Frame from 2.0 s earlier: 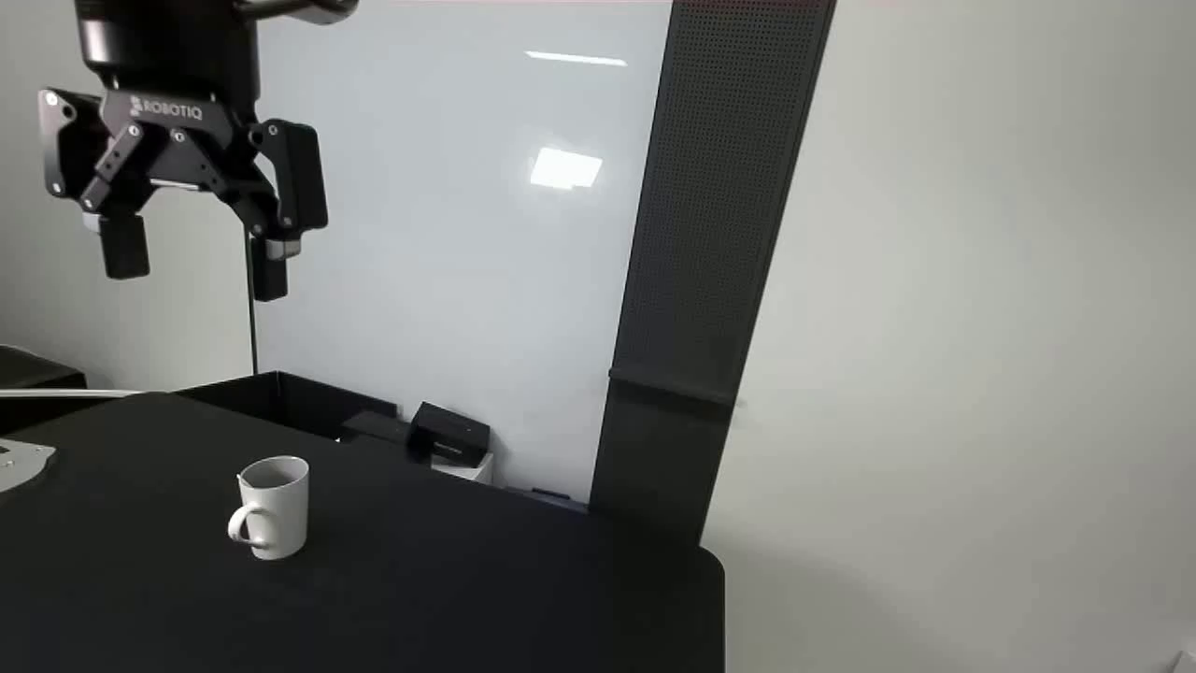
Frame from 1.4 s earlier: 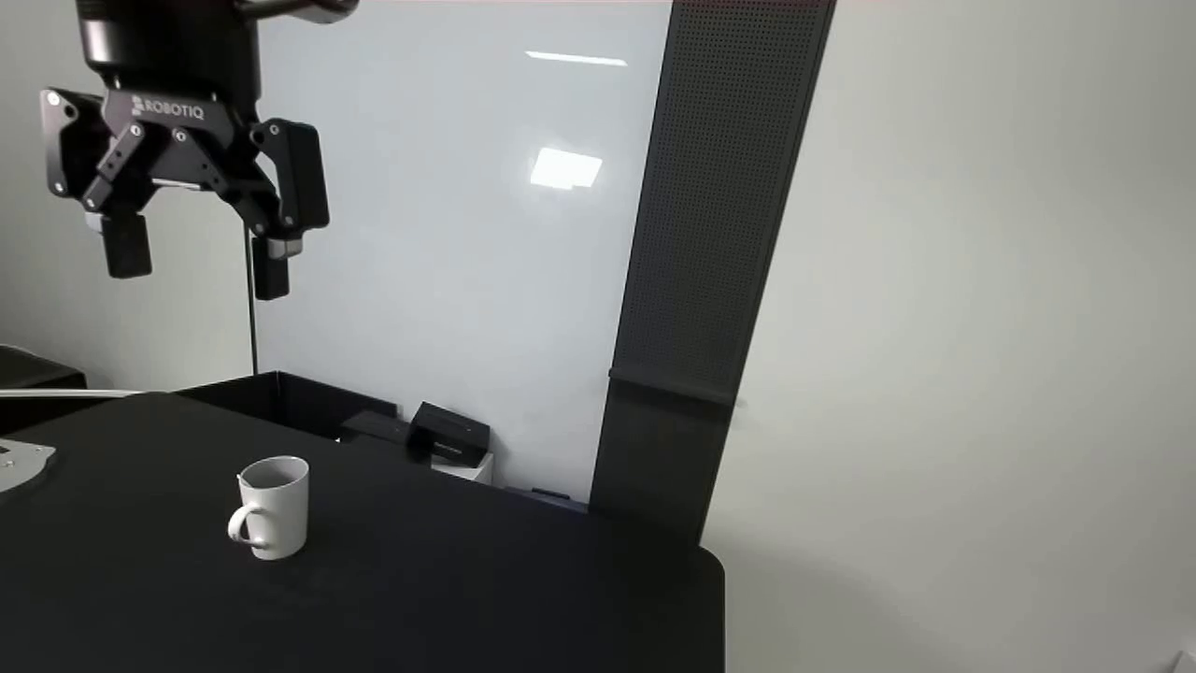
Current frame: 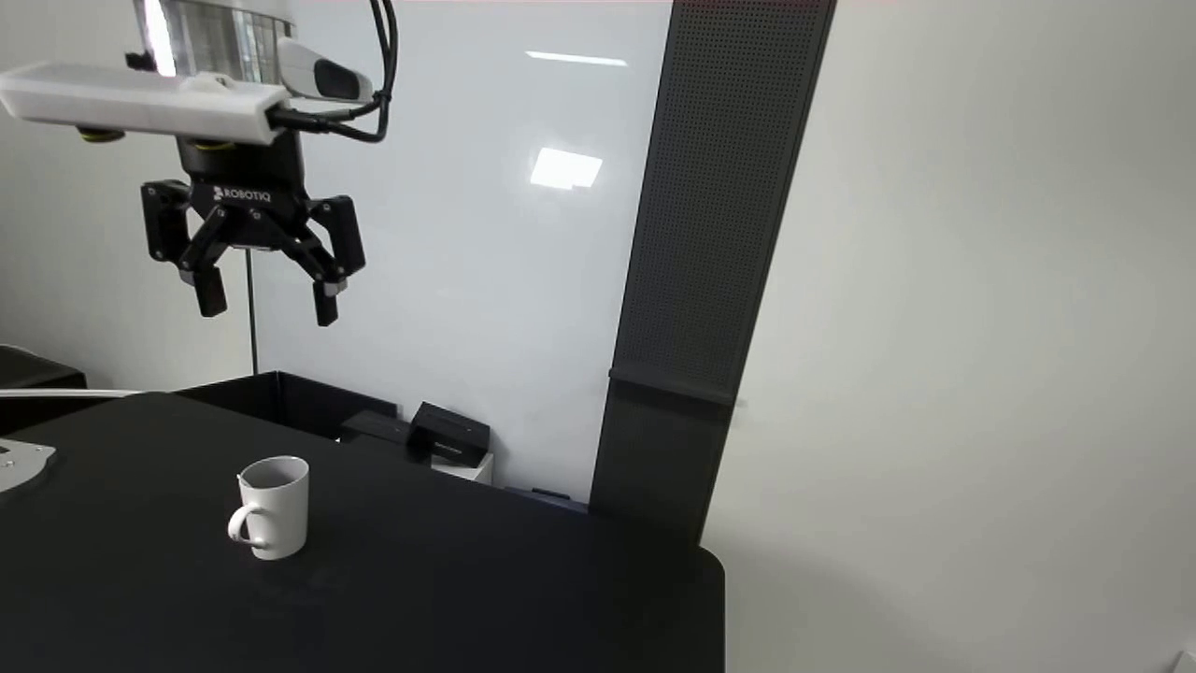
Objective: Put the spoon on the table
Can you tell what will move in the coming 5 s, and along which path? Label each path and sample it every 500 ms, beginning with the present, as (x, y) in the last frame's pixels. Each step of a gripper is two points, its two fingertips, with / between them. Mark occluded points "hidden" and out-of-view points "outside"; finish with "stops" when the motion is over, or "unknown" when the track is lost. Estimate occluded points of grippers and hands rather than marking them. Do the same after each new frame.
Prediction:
gripper: (327, 320)/(224, 312) (381, 304)/(290, 307) (356, 306)/(274, 325) (292, 327)/(210, 351) (267, 357)/(185, 381) (268, 360)/(186, 383) (262, 369)/(183, 398) (250, 400)/(172, 433) (258, 419)/(182, 454) (261, 438)/(186, 475) (257, 443)/(185, 480)

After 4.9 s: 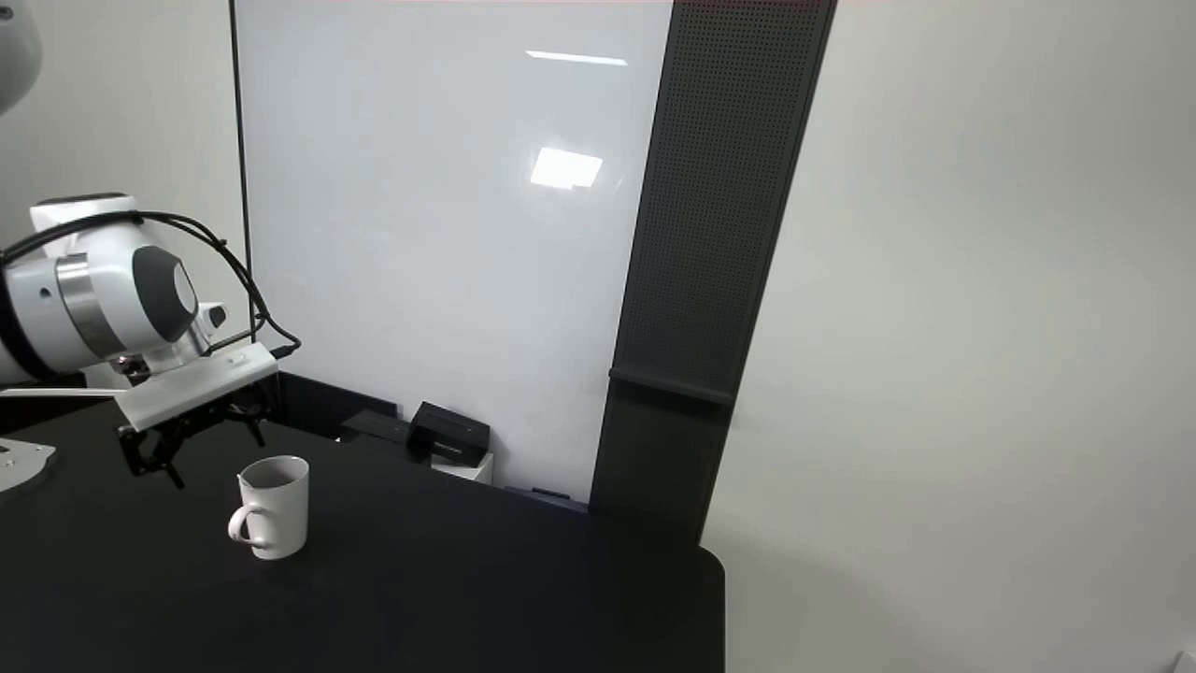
white plastic spoon: (269, 512) (269, 512) (269, 512) (269, 512) (269, 512) (278, 509) (288, 487) (300, 450) (308, 439) (317, 428) (320, 437)
gripper: (257, 442)/(185, 480) (256, 444)/(186, 483) (270, 443)/(204, 482) (277, 445)/(215, 483) (265, 460)/(235, 479) (259, 470)/(258, 470) (279, 457)/(278, 458) (296, 417)/(295, 418) (312, 375)/(310, 376) (318, 350)/(317, 351) (325, 390)/(323, 390)

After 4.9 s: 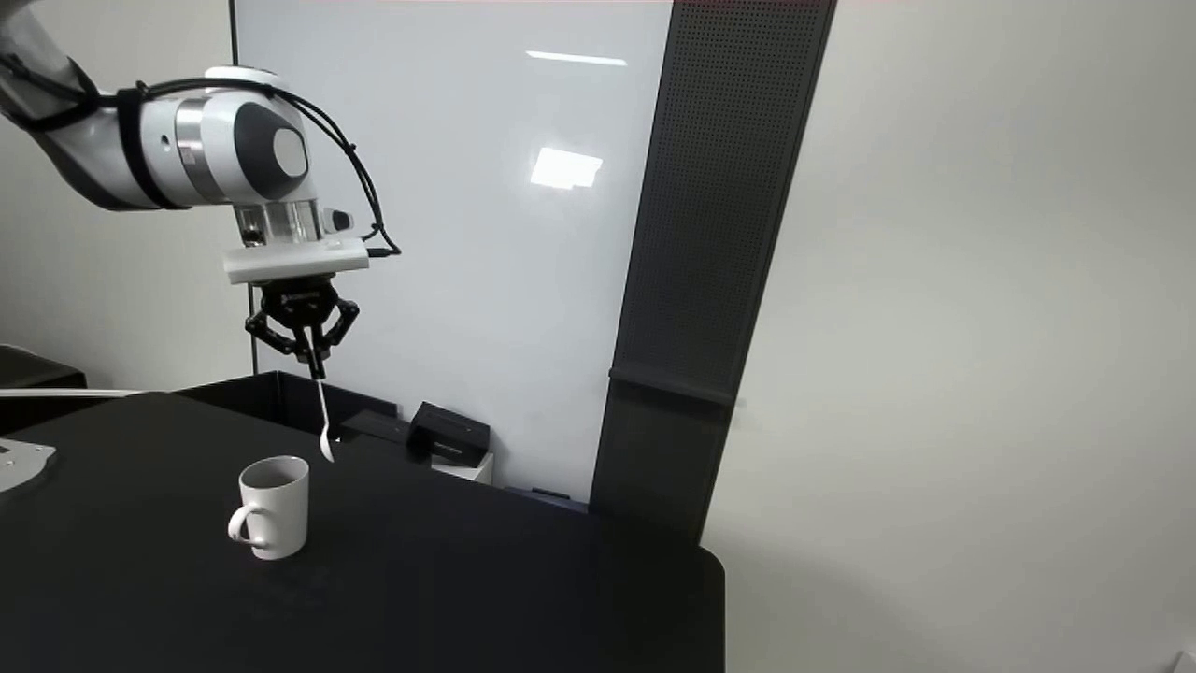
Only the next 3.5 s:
white plastic spoon: (323, 421) (311, 482) (317, 537) (344, 567) (375, 594) (404, 620) (415, 632) (425, 644)
gripper: (322, 376)/(320, 377) (312, 426)/(310, 426) (299, 481)/(297, 482) (330, 515)/(329, 516) (352, 561)/(350, 562) (358, 601)/(356, 602) (372, 636)/(356, 646) (357, 584)/(302, 609)

